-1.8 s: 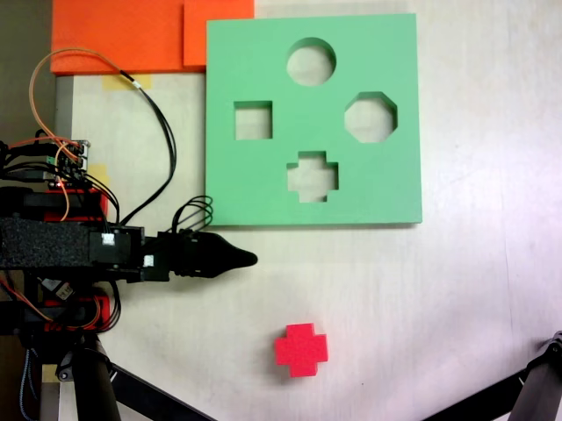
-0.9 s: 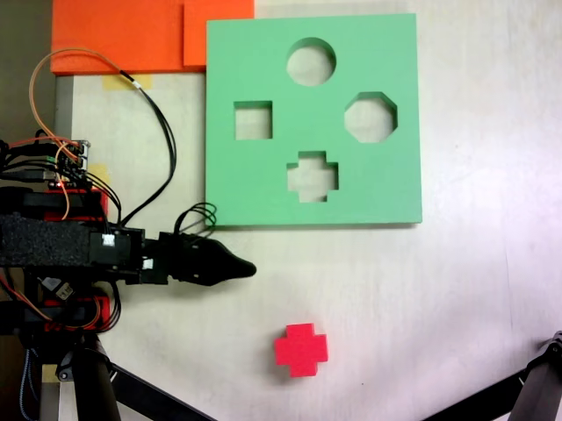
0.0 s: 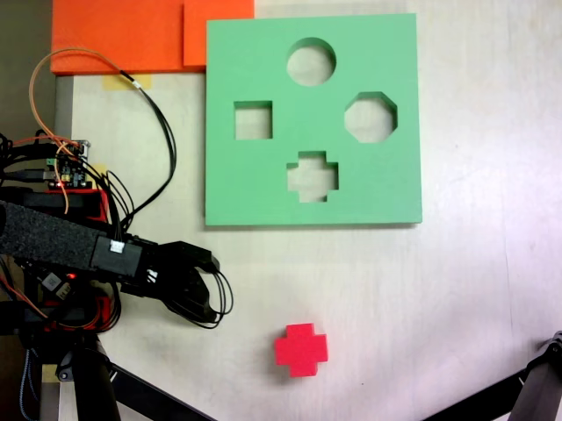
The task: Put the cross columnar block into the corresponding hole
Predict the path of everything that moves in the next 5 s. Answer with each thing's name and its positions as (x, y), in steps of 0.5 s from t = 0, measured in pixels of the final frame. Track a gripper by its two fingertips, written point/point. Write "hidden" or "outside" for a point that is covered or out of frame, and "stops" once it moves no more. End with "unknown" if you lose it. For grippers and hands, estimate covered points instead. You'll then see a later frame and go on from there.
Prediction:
red cross-shaped block: (301, 350) (301, 350) (301, 350) (301, 350) (301, 349) (300, 343) (308, 309) (313, 236) (303, 179) (305, 171) (310, 168)
black robot gripper: (213, 318)/(218, 268) (249, 323)/(256, 259) (296, 368)/(302, 304) (298, 383)/(304, 321) (299, 373)/(304, 329) (299, 363)/(303, 323) (306, 330)/(308, 286) (309, 258)/(307, 212) (299, 201)/(298, 154) (300, 193)/(300, 147) (304, 189)/(306, 144)

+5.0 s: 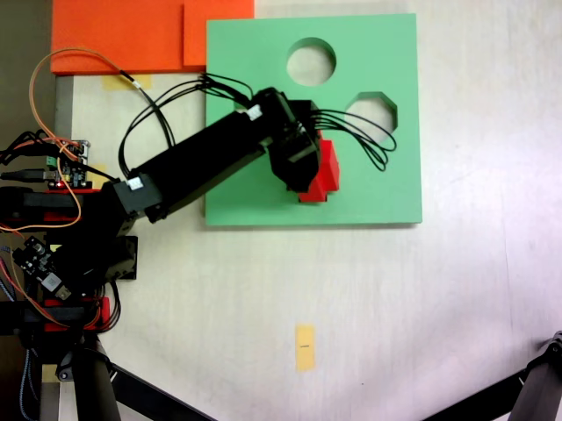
black robot gripper: (304, 189)/(306, 144) (295, 189)/(300, 144) (292, 189)/(297, 144) (292, 190)/(298, 144) (294, 190)/(301, 144) (292, 188)/(301, 142) (300, 190)/(305, 144) (312, 201)/(306, 145) (317, 207)/(300, 145) (295, 252)/(276, 196) (274, 277)/(259, 239)

